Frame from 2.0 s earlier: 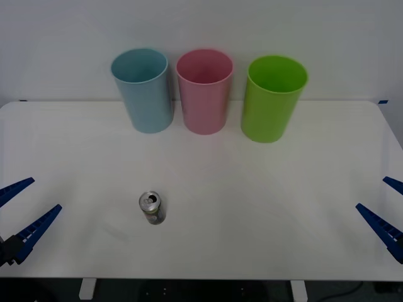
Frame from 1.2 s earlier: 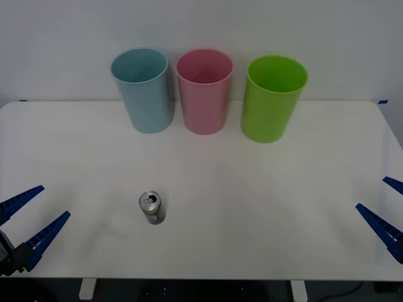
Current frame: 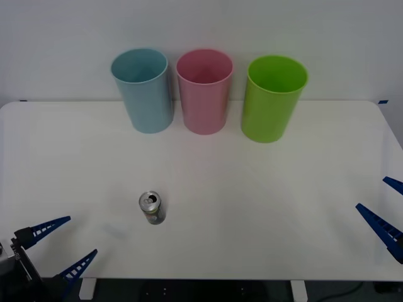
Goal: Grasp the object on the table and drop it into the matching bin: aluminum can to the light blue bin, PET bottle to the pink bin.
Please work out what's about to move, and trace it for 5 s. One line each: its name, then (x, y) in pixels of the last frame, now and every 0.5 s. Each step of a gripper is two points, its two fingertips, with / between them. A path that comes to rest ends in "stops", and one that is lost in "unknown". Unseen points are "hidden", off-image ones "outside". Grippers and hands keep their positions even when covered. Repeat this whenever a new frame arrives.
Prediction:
aluminum can: (152, 208) (152, 208) (152, 208) (152, 208) (152, 208) (153, 208) (153, 208) (152, 208) (151, 205) (147, 200) (136, 184)
robot's left gripper: (94, 249)/(69, 219) (110, 246)/(86, 218) (129, 234)/(104, 208) (143, 228)/(119, 202) (151, 222)/(128, 197) (162, 217)/(138, 193) (170, 214)/(146, 189) (172, 213)/(147, 189) (163, 204)/(156, 198) (157, 198)/(155, 196) (154, 175)/(153, 173)

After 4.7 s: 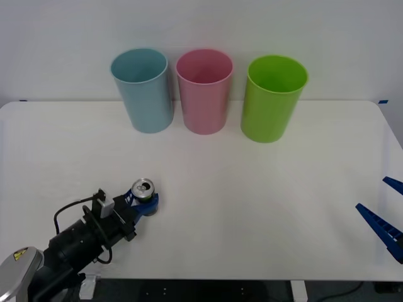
aluminum can: (145, 197) (127, 172) (108, 147) (97, 113) (86, 77) (102, 51) (118, 36) (125, 31) (130, 27) (133, 25) hidden
robot's left gripper: (154, 189)/(153, 188) (148, 161)/(146, 160) (118, 138)/(117, 137) (90, 107)/(88, 106) (89, 66)/(87, 65) (108, 39)/(106, 39) (125, 25)/(123, 24) (133, 18)/(131, 17) (136, 15)/(134, 14) (148, 16)/(125, 11) (154, 22)/(120, 15)

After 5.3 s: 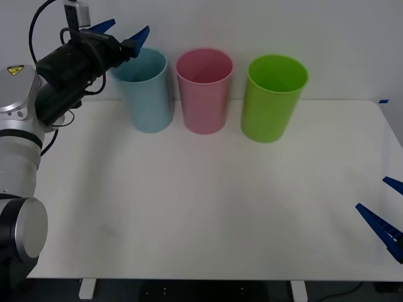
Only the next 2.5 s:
robot's left gripper: (144, 27)/(112, 21) (123, 47)/(92, 38) (100, 82)/(72, 69) (73, 123)/(47, 101) (55, 160)/(29, 131) (48, 179)/(23, 149)

